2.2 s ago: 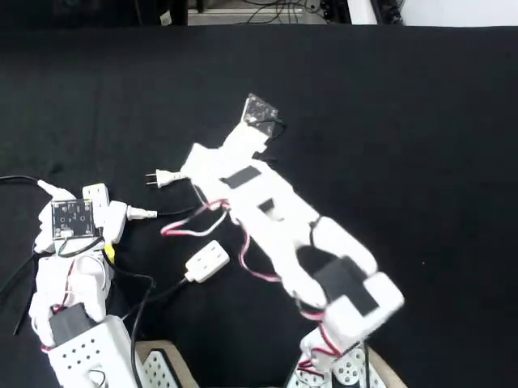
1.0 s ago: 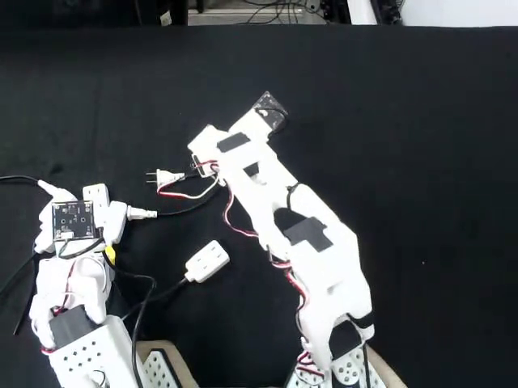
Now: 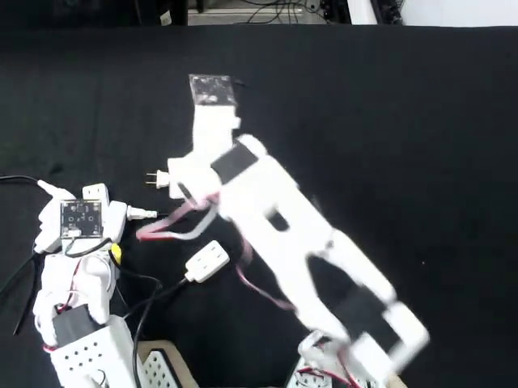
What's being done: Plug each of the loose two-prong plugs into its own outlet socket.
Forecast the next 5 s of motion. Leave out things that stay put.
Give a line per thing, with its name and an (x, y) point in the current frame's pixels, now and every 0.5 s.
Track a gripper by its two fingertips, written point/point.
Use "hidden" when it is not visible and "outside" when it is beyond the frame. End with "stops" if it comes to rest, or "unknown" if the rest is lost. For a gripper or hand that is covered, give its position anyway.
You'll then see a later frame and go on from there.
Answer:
white two-prong plug: hidden hidden hidden (193, 203) (188, 198) hidden (180, 197) (180, 197) (180, 197) (180, 197) (185, 206)
left gripper: (114, 243)/(100, 242) (141, 235)/(119, 232) (168, 227)/(138, 223) (186, 219)/(151, 216) (168, 216)/(143, 216) (135, 238)/(120, 236) (130, 250)/(116, 247) stops
right gripper: (187, 183)/(202, 183) (188, 193)/(202, 191) (189, 203)/(203, 200) (191, 212)/(205, 208) (198, 218)/(216, 214) (177, 211)/(202, 205) (172, 202)/(196, 199) (172, 199)/(192, 199) (172, 205)/(191, 204) (172, 205)/(191, 204) (177, 205)/(193, 205)

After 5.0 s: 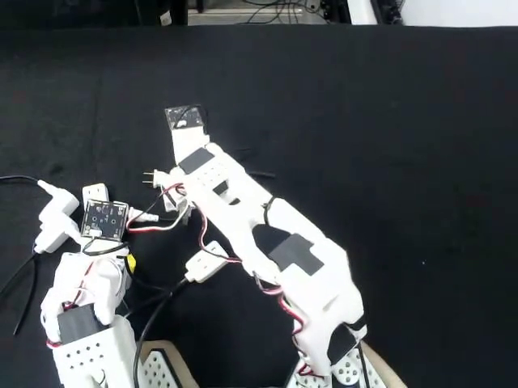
white two-prong plug: (185, 206) (185, 189) (181, 190) (185, 199) (192, 208) (198, 217) (206, 229) (214, 240) hidden hidden hidden
left gripper: (130, 254)/(117, 251) (143, 254)/(129, 251) (172, 236)/(156, 231) (175, 224)/(156, 220) (171, 214)/(149, 214) (167, 205)/(141, 208) (151, 222)/(131, 222) (136, 240)/(121, 237) (133, 243)/(119, 240) stops
right gripper: (177, 205)/(193, 205) (177, 191)/(192, 188) (172, 190)/(188, 186) (176, 199)/(192, 194) (183, 211)/(197, 202) (190, 222)/(203, 211) (200, 234)/(212, 223) (210, 246)/(222, 234) (213, 250)/(225, 239) (215, 252)/(226, 241) (211, 258)/(222, 247)

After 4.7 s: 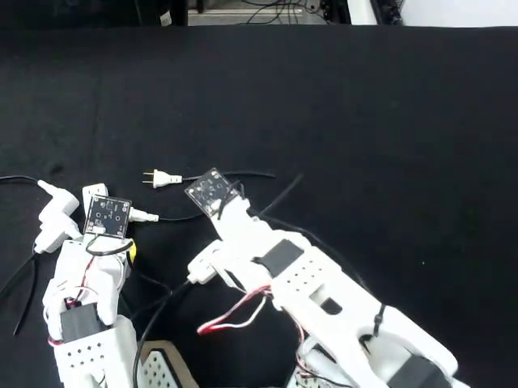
white outlet socket: (207, 263) (204, 270) (200, 277) (197, 281) (194, 285) hidden hidden hidden hidden (57, 200) hidden
left gripper: (133, 243)/(119, 240) (133, 243)/(119, 240) (133, 243)/(119, 240) (133, 243)/(119, 240) (133, 243)/(119, 240) (158, 264)/(145, 255) (184, 284)/(171, 270) (210, 304)/(197, 285) (147, 259)/(130, 251) (84, 215)/(64, 216) (58, 231)/(35, 233)
right gripper: (215, 253)/(227, 242) (208, 262)/(219, 250) (201, 269)/(211, 258) (197, 275)/(207, 262) (193, 280)/(203, 267) (237, 261)/(249, 250) (281, 242)/(294, 234) (325, 224)/(340, 217) (325, 221)/(340, 214) stops

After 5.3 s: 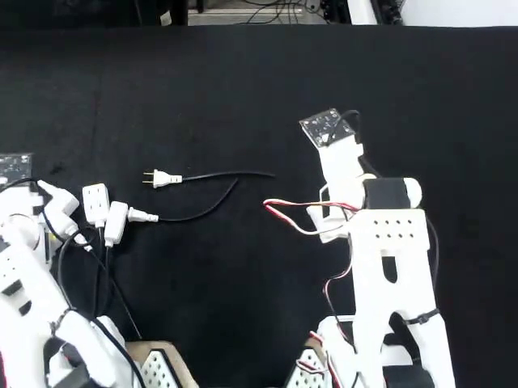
white outlet socket: hidden hidden hidden hidden (32, 251) (31, 253) (28, 258) (27, 260) (27, 260) hidden hidden
white outlet socket: (96, 205) (96, 205) (96, 205) (88, 191) (79, 178) hidden hidden (180, 259) (185, 268) stops
left gripper: (48, 249)/(24, 251) (107, 186)/(53, 218) (123, 186)/(85, 196) (110, 174)/(79, 182) (96, 162)/(72, 169) (125, 191)/(106, 190) (183, 247)/(165, 235) (206, 266)/(185, 251) (203, 275)/(182, 258) (113, 224)/(82, 229) (97, 227)/(68, 235)
right gripper: (325, 217)/(340, 210) (323, 216)/(338, 209) (333, 226)/(347, 222) (333, 228)/(347, 224) (333, 230)/(347, 226) (334, 230)/(348, 226) (335, 229)/(350, 226) (336, 229)/(350, 226) (336, 229)/(350, 226) (250, 213)/(268, 205) (224, 187)/(242, 184)

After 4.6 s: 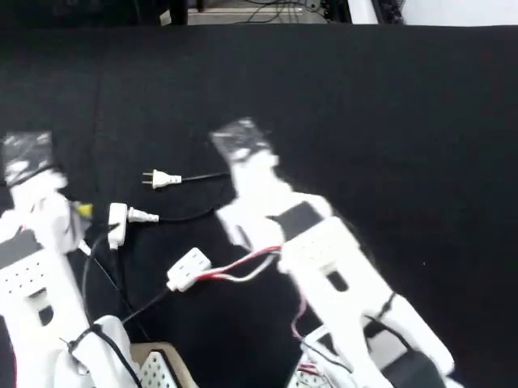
white two-prong plug: (164, 178) (164, 178) (164, 178) (164, 178) (164, 178) (164, 178) (164, 178) (164, 178) (167, 178) (171, 178) (202, 191)
left gripper: (91, 210)/(57, 221) (98, 232)/(70, 238) (104, 253)/(84, 255) (109, 256)/(93, 257) (113, 256)/(99, 255) stops
right gripper: (229, 209)/(247, 200) (223, 181)/(241, 180) (216, 154)/(236, 159) (228, 159)/(246, 168) (233, 168)/(250, 174) (237, 179)/(254, 179) (243, 183)/(255, 178) (249, 187)/(256, 176) (252, 191)/(256, 179) (253, 195)/(258, 185) (286, 205)/(289, 196)

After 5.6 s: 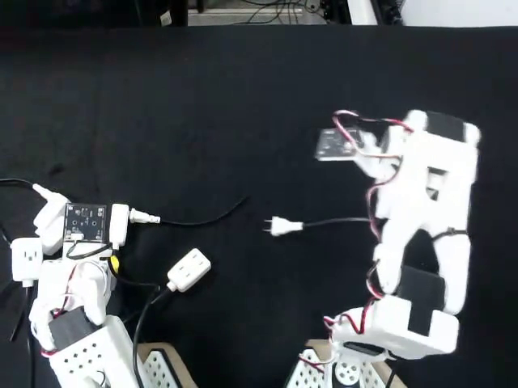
white two-prong plug: (284, 226) (288, 228) (288, 228) (288, 228) (288, 228) (290, 228) (287, 231) (282, 235) (281, 237) (275, 238) (266, 236)
right gripper: (380, 226)/(382, 216) (344, 226)/(356, 209) (278, 220)/(301, 221) (275, 223)/(298, 227) (281, 231)/(299, 223) (290, 238)/(298, 219) (292, 241)/(293, 222) (287, 244)/(288, 227) (285, 246)/(287, 229) (281, 246)/(280, 229) (274, 243)/(269, 227)

